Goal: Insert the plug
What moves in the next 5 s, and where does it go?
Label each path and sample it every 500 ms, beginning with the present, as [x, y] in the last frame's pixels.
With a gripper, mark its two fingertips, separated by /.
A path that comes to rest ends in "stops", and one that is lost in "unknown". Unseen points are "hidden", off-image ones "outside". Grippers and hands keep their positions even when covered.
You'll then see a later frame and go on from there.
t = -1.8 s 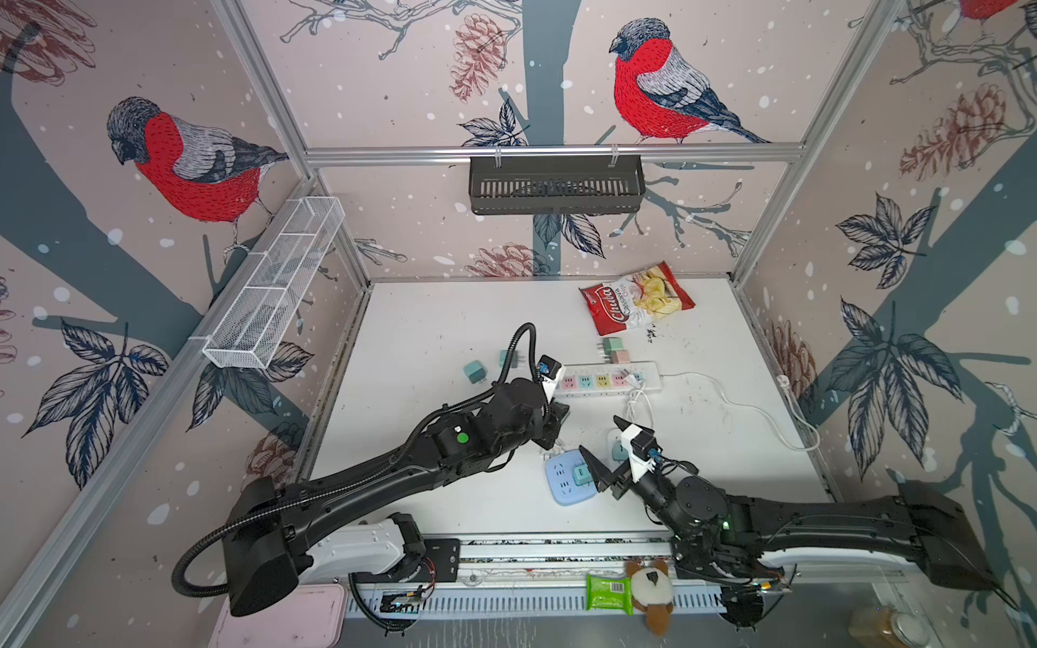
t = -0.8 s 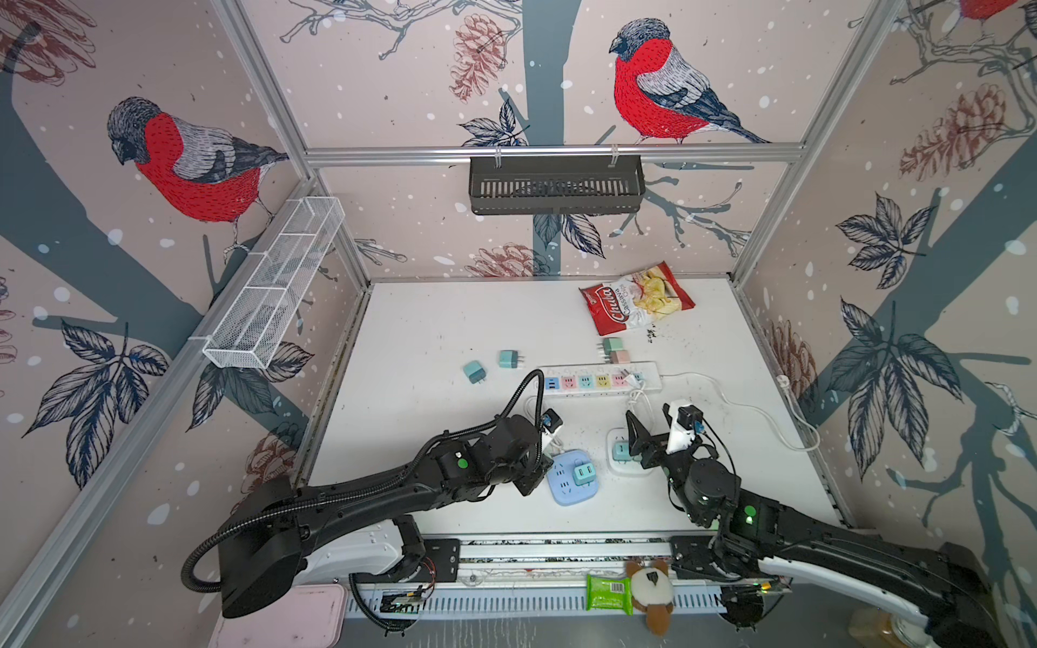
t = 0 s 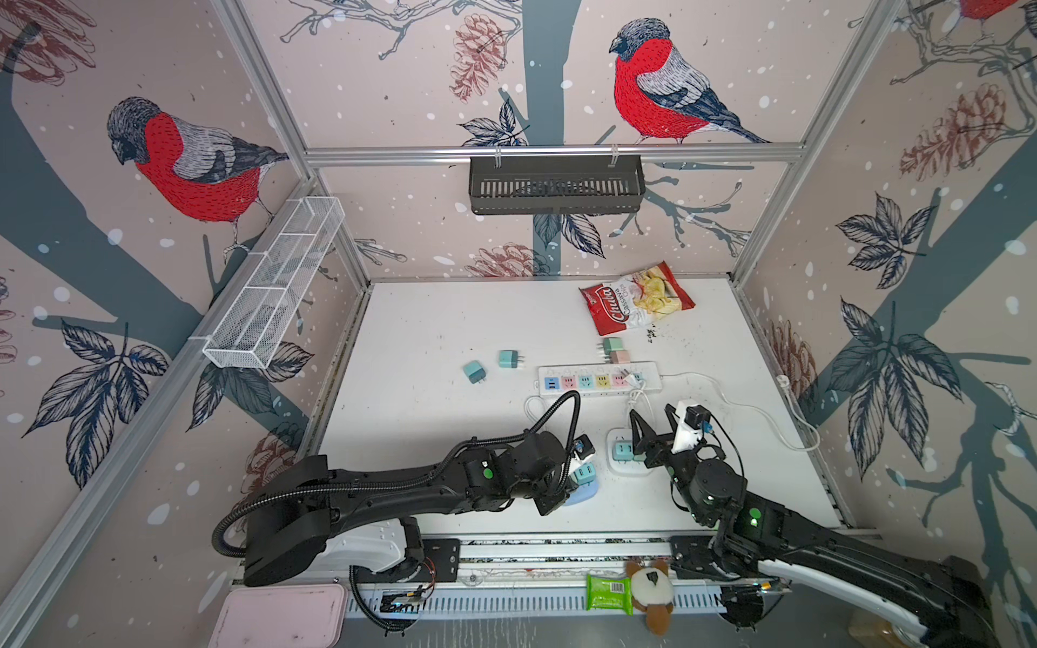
blue square socket block: [572, 478] [572, 478] [573, 477] [574, 476] [576, 478] [574, 487] [573, 495] stops
robot's left gripper: [570, 474]/[576, 486] [568, 468]/[574, 481] [570, 466]/[577, 479] [571, 467]/[578, 479] [571, 470]/[577, 482] [572, 488]/[577, 501] [564, 475]/[582, 524] [531, 416]/[566, 451] [498, 357]/[542, 364] [490, 349]/[528, 348] [505, 351]/[542, 351]
robot's right gripper: [632, 412]/[665, 406] [633, 412]/[666, 406] [635, 412]/[667, 406] [635, 412]/[667, 407] [635, 412]/[668, 406] [635, 412]/[668, 406] [635, 412]/[668, 406] [639, 404]/[676, 401] [634, 367]/[666, 371] [622, 353]/[649, 359] [614, 352]/[641, 358]

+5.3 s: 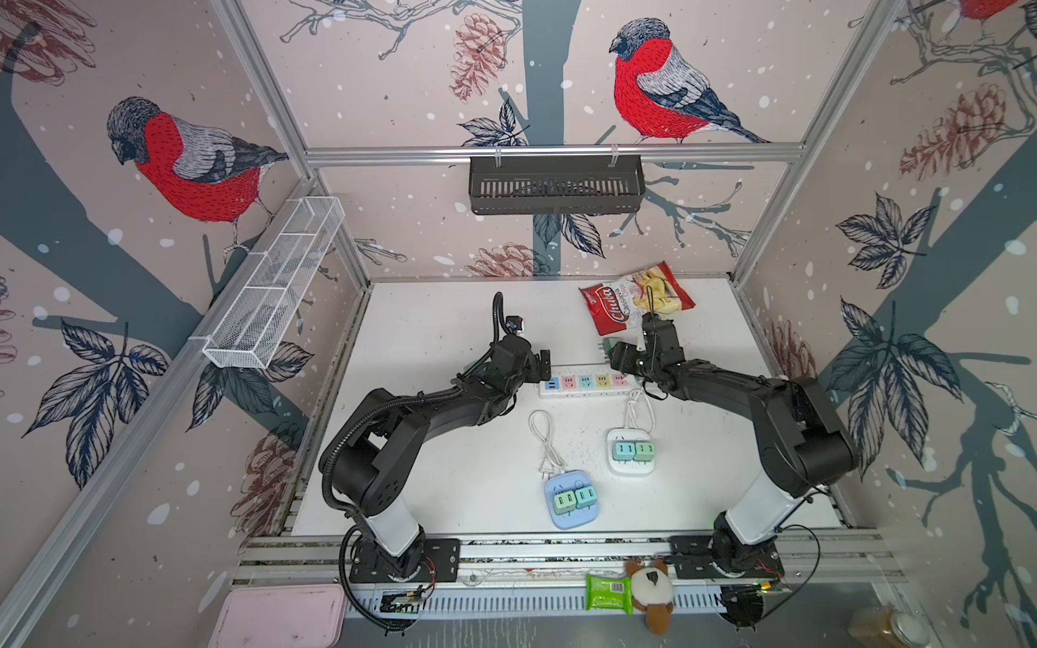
white square socket block: [630, 450] [630, 450] [630, 451] [628, 455] [627, 462] [626, 468] [628, 481] [629, 490] stops
long white power strip: [599, 379] [599, 379] [598, 380] [585, 385] [562, 394] [552, 395] stops
robot's left gripper: [513, 351]/[548, 352] [519, 360]/[552, 362] [525, 369]/[557, 370] [512, 383]/[544, 383] [493, 391]/[527, 391] [487, 383]/[523, 382] [468, 379]/[507, 376] [455, 378]/[495, 374] [435, 391]/[475, 384] stops
robot's right gripper: [609, 353]/[634, 359] [632, 347]/[660, 356] [629, 363]/[655, 371] [603, 372]/[627, 376] [583, 382]/[608, 384] [573, 386]/[602, 386] [579, 395]/[598, 395] [629, 406]/[649, 411] [627, 360]/[654, 369] [609, 347]/[634, 354] [617, 364]/[642, 371]

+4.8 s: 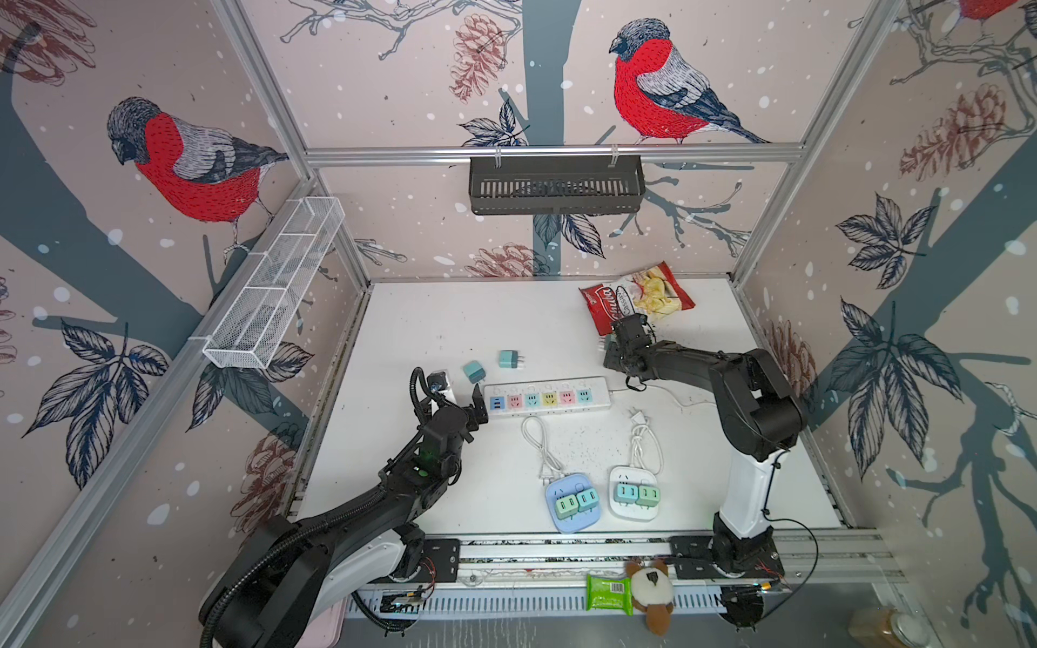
pink plug: hidden hidden hidden hidden hidden [601, 377] [600, 385] [597, 392] [593, 399] [578, 402] [576, 400]
robot's left gripper: [436, 392]/[476, 386] [436, 392]/[476, 386] [436, 392]/[476, 386] [436, 392]/[476, 386] [436, 392]/[477, 386] [439, 389]/[480, 384] [476, 370]/[509, 373] [520, 377]/[549, 393] [533, 384]/[560, 402] [553, 387]/[577, 406] [568, 394]/[583, 408]
robot's right gripper: [611, 356]/[636, 363] [622, 366]/[647, 372] [614, 365]/[636, 371] [617, 361]/[631, 364] [600, 356]/[616, 356] [595, 380]/[611, 376] [588, 388]/[603, 379] [587, 399]/[601, 388] [581, 405]/[596, 392] [568, 414]/[582, 399] [565, 414]/[579, 399]

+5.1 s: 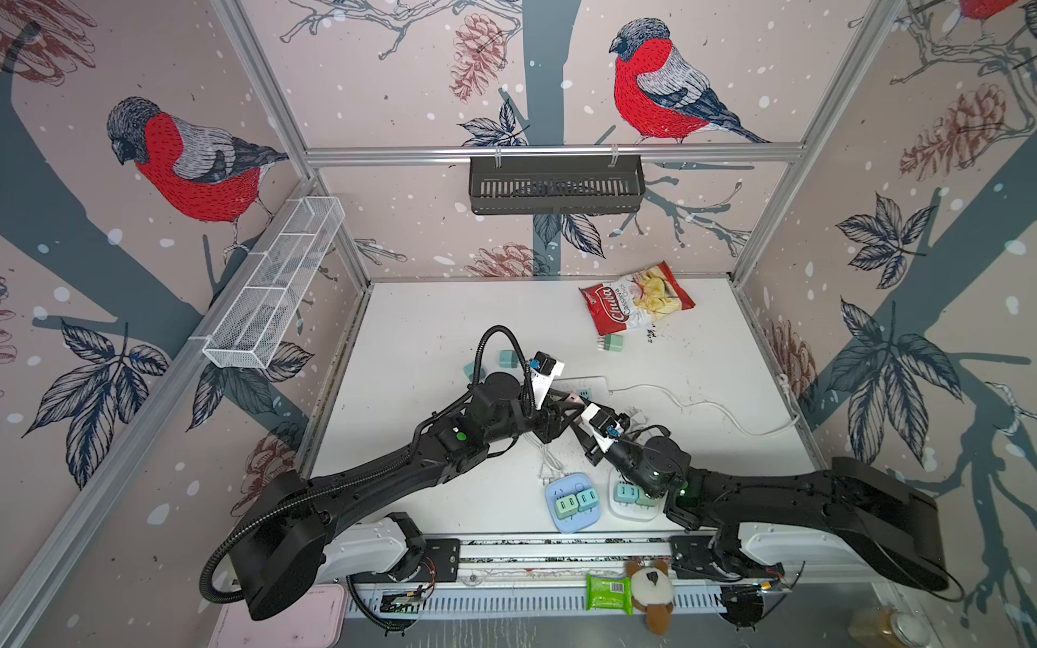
pink plug: [575, 400] [575, 400] [542, 386] [541, 388] hidden hidden hidden hidden hidden hidden hidden
robot's left gripper: [570, 397]/[584, 408] [579, 398]/[587, 406] [539, 380]/[549, 386] [540, 381]/[549, 388] [561, 396]/[568, 407] [569, 400]/[574, 412] [575, 404]/[580, 415] [584, 382]/[589, 393] stops
robot's right gripper: [564, 415]/[578, 399] [567, 413]/[582, 397] [590, 400]/[619, 380] [627, 376]/[662, 370] [658, 369]/[695, 375] [673, 374]/[712, 386] stops

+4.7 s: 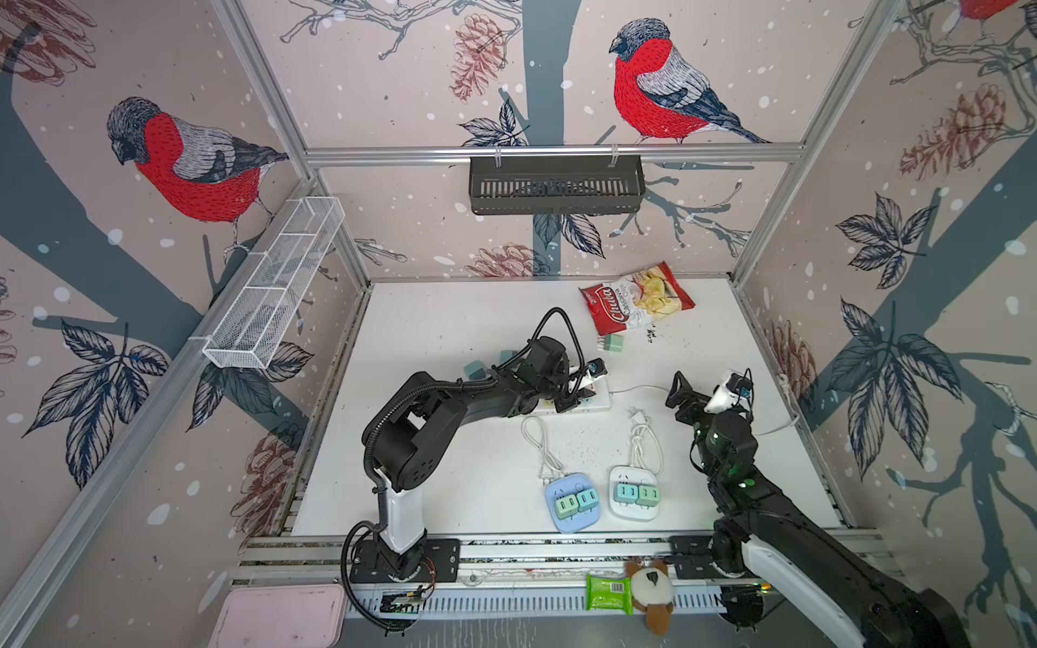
robot's left gripper: [591, 383]/[594, 393] [592, 381]/[595, 392] [596, 382]/[599, 392] [582, 345]/[598, 385] [494, 340]/[529, 369] [471, 339]/[511, 358] [454, 341]/[497, 355] stops
robot's right gripper: [678, 374]/[715, 387] [677, 374]/[714, 387] [676, 374]/[713, 387] [692, 371]/[727, 392] [673, 367]/[704, 384] [617, 364]/[644, 375] [600, 363]/[626, 373] [595, 355]/[620, 365] [594, 340]/[620, 351] [599, 336]/[626, 347] [618, 352]/[646, 362]

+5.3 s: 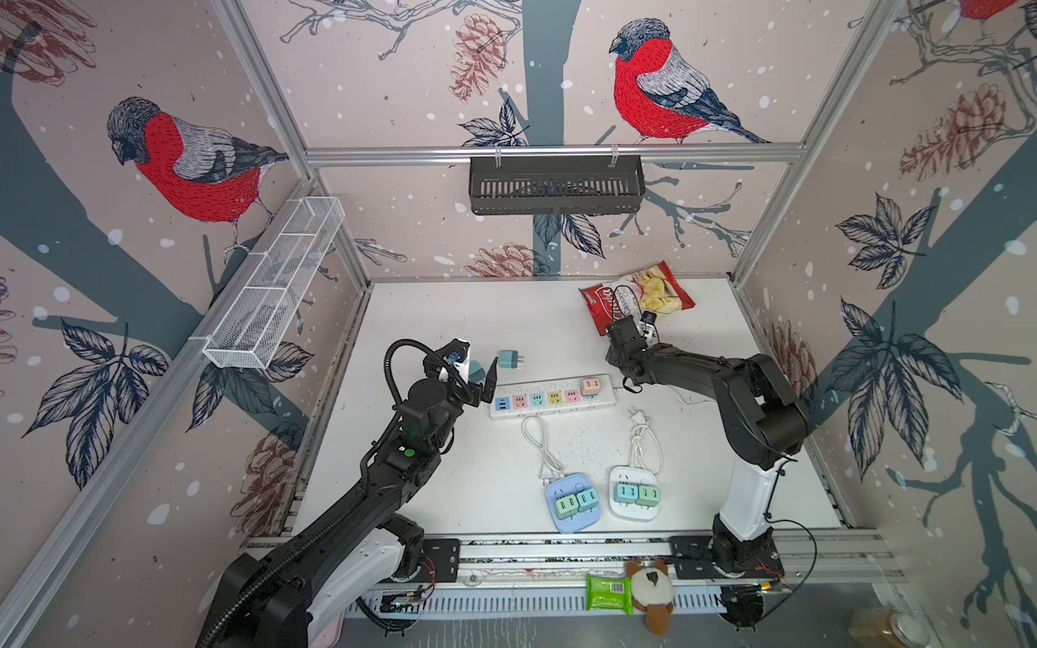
robot's left gripper: [452, 344]/[495, 358] [452, 344]/[495, 358] [452, 344]/[495, 358] [452, 344]/[495, 359] [453, 344]/[495, 359] [452, 344]/[495, 358] [455, 340]/[498, 353] [479, 347]/[517, 372] [499, 350]/[530, 378] [514, 358]/[539, 390] [530, 368]/[547, 403]
robot's right gripper: [618, 349]/[646, 359] [613, 333]/[641, 343] [611, 340]/[638, 348] [618, 341]/[641, 347] [622, 340]/[635, 343] [602, 336]/[618, 337] [583, 370]/[601, 366] [548, 383]/[565, 374] [556, 389]/[573, 377] [556, 400]/[571, 385] [542, 402]/[556, 386]

